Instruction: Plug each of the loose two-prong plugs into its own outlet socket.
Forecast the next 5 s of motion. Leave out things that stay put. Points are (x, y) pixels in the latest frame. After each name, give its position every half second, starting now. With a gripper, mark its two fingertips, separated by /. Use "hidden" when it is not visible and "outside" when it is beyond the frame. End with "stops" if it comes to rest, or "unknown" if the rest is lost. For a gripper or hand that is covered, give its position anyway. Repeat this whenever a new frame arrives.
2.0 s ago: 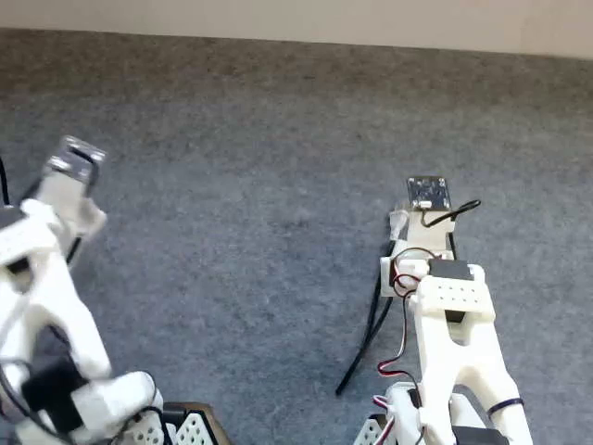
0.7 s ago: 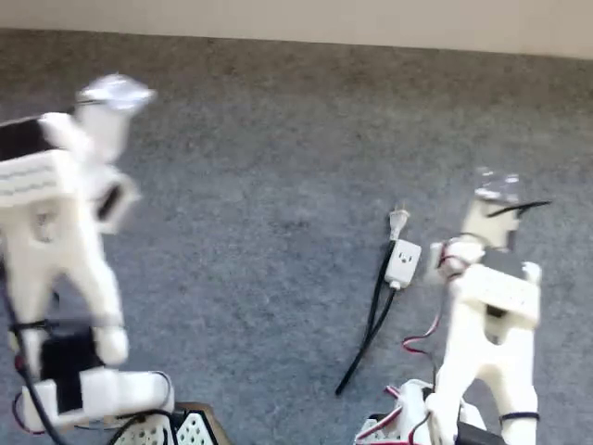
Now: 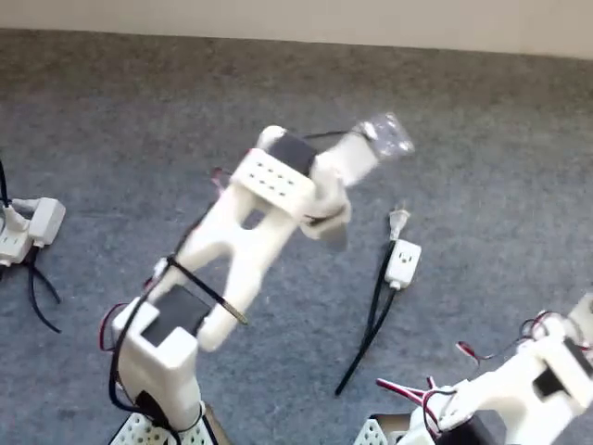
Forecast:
white outlet socket with black cord: (403, 263) (403, 263) (403, 263) (401, 263) (400, 262) (325, 281) (232, 304) (232, 304) (233, 301) (237, 287) (241, 273)
left gripper: (322, 232)/(341, 250) (202, 218)/(240, 228) (165, 267)/(224, 278) (169, 266)/(228, 276) (173, 264)/(231, 275) (133, 260)/(191, 275) (82, 254)/(140, 275) (119, 255)/(171, 284) (152, 253)/(199, 288) (170, 246)/(211, 276) (189, 238)/(224, 264)
right gripper: (565, 341)/(576, 350) (471, 278)/(485, 283) (419, 271)/(439, 272) (404, 271)/(429, 271) (388, 271)/(418, 271) (314, 292)/(339, 281) (225, 318)/(244, 293) (312, 311)/(363, 280) (382, 306)/(459, 270) (385, 308)/(462, 278) (387, 309)/(464, 286)

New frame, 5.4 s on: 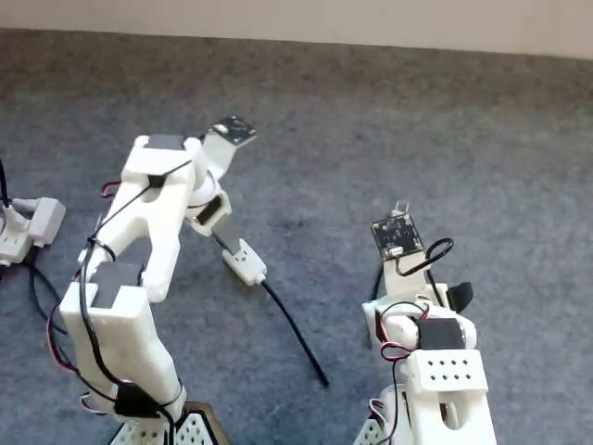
white outlet socket with black cord: (245, 262) (218, 285) (212, 290) (212, 290) (212, 290) (212, 288) (217, 284) (221, 282) (221, 282) (221, 283) (221, 287)
left gripper: (204, 232)/(233, 254) (135, 240)/(173, 265) (134, 249)/(180, 268) (168, 269)/(214, 285) (187, 271)/(219, 296) (191, 262)/(201, 305) (198, 264)/(201, 312) (203, 264)/(207, 313) (211, 265)/(214, 313) (217, 266)/(221, 314) (218, 271)/(221, 314)
right gripper: (389, 311)/(466, 292) (389, 311)/(466, 292) (395, 298)/(449, 287) (395, 292)/(438, 286) (394, 289)/(434, 286) stops

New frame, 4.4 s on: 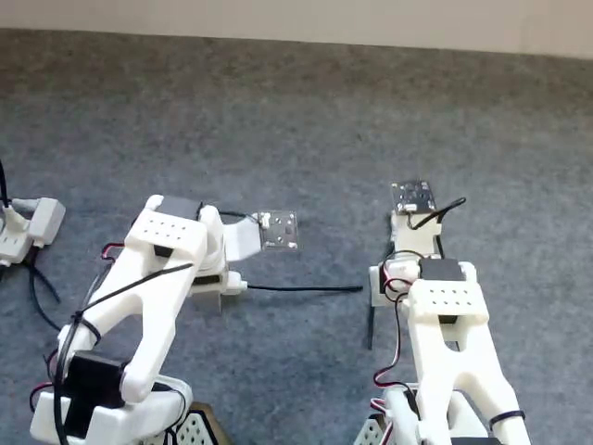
white outlet socket with black cord: (221, 282) (221, 286) (221, 290) (221, 295) (213, 285) (218, 288) (223, 294) stops
left gripper: (217, 265)/(221, 313) (218, 270)/(221, 314) (219, 275)/(221, 315) (220, 280)/(221, 316) (204, 277)/(224, 296) (202, 278)/(256, 291) (180, 267)/(249, 274) (138, 245)/(203, 239) (104, 228)/(167, 211) (104, 228)/(167, 211) (93, 215)/(156, 228)
right gripper: (394, 289)/(434, 286) (394, 289)/(434, 286) (394, 289)/(434, 286) (394, 289)/(434, 286) (394, 289)/(434, 286) (394, 289)/(434, 286) (391, 275)/(429, 272) (386, 251)/(422, 250) (383, 232)/(415, 232) (387, 232)/(406, 234) (313, 290)/(329, 281)

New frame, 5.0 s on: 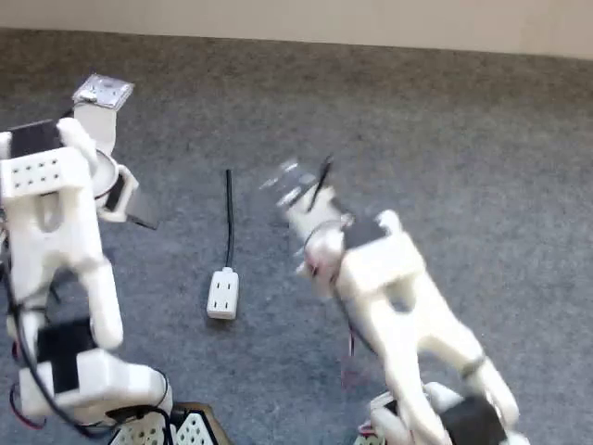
white two-prong plug with black cord: hidden (228, 314) (232, 322) (237, 318) (246, 301) (253, 298) (259, 298) (266, 291) hidden hidden hidden
left gripper: (93, 215)/(156, 228) (130, 283)/(171, 301) (162, 311)/(196, 324) (193, 303)/(228, 320) (200, 299)/(235, 314) (205, 296)/(242, 304) (210, 293)/(250, 294) (172, 280)/(222, 283) (71, 251)/(131, 267) (4, 234)/(60, 258) (2, 241)/(53, 266)
right gripper: (313, 290)/(329, 281) (232, 324)/(240, 309) (235, 331)/(244, 315) (240, 328)/(248, 312) (252, 315)/(261, 300) (258, 312)/(267, 297) (261, 312)/(270, 297) (261, 302)/(268, 286) (245, 297)/(246, 280) (232, 296)/(231, 281) (222, 294)/(230, 282)

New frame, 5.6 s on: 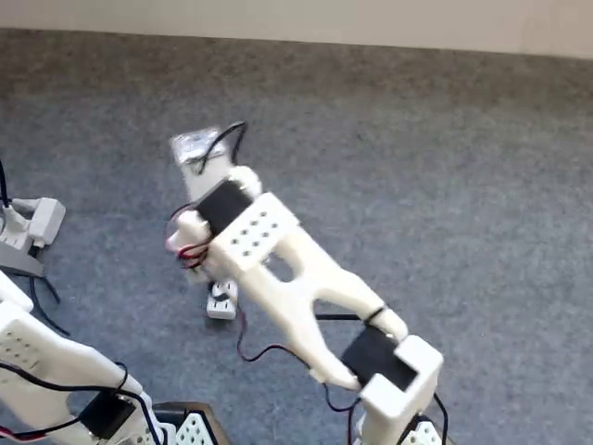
white outlet socket with black cord: (223, 294) (223, 294) (223, 294) (223, 294) (227, 295) (230, 296) (231, 294) (235, 293) (236, 292) (234, 291) (230, 290)
white two-prong plug with black cord: (220, 288) (220, 300) (221, 302) (221, 302) (226, 305) (229, 307) (231, 305) (233, 304) (234, 304) (231, 302) (224, 299)
left gripper: (0, 248)/(44, 275) (0, 250)/(32, 276) (0, 250)/(30, 276) (0, 250)/(30, 276) (0, 250)/(30, 276) (0, 250)/(30, 276) (0, 250)/(30, 276) (0, 251)/(40, 278) (60, 222)/(113, 247) (124, 220)/(175, 242) (163, 251)/(203, 269)
right gripper: (211, 292)/(228, 285) (211, 303)/(228, 295) (212, 304)/(229, 296) (212, 304)/(229, 296) (216, 307)/(233, 299) (220, 310)/(237, 302) (218, 311)/(240, 301) (203, 280)/(231, 264) (306, 239)/(342, 228) (383, 246)/(430, 238) (385, 277)/(445, 267)

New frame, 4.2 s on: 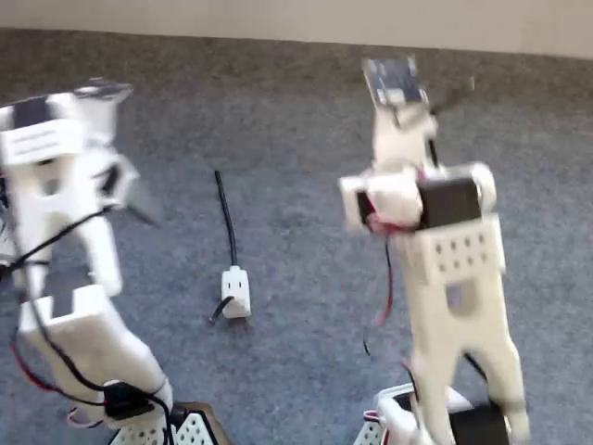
white outlet socket with black cord: (236, 292) (232, 291) (228, 289) (208, 280) (122, 237) (89, 255) stops
white two-prong plug with black cord: (234, 304) (228, 301) (222, 298) (199, 287) (110, 245) (78, 262) (75, 263) (75, 262) hidden hidden (75, 262)
left gripper: (100, 202)/(158, 225) (139, 233)/(186, 252) (178, 263)/(214, 280) (192, 279)/(220, 292) (107, 234)/(134, 248) (74, 253)/(100, 266) (36, 236)/(82, 252) (6, 228)/(31, 242) (48, 249)/(82, 260) (84, 279)/(114, 286) (113, 308)/(135, 314)
right gripper: (382, 227)/(422, 221) (384, 259)/(436, 250) (386, 290)/(451, 279) (387, 315)/(462, 303) (387, 317)/(461, 305) (386, 317)/(461, 305) (386, 319)/(460, 307) (386, 319)/(440, 312) (397, 320)/(422, 317) (396, 316)/(413, 315) (390, 312)/(405, 312)

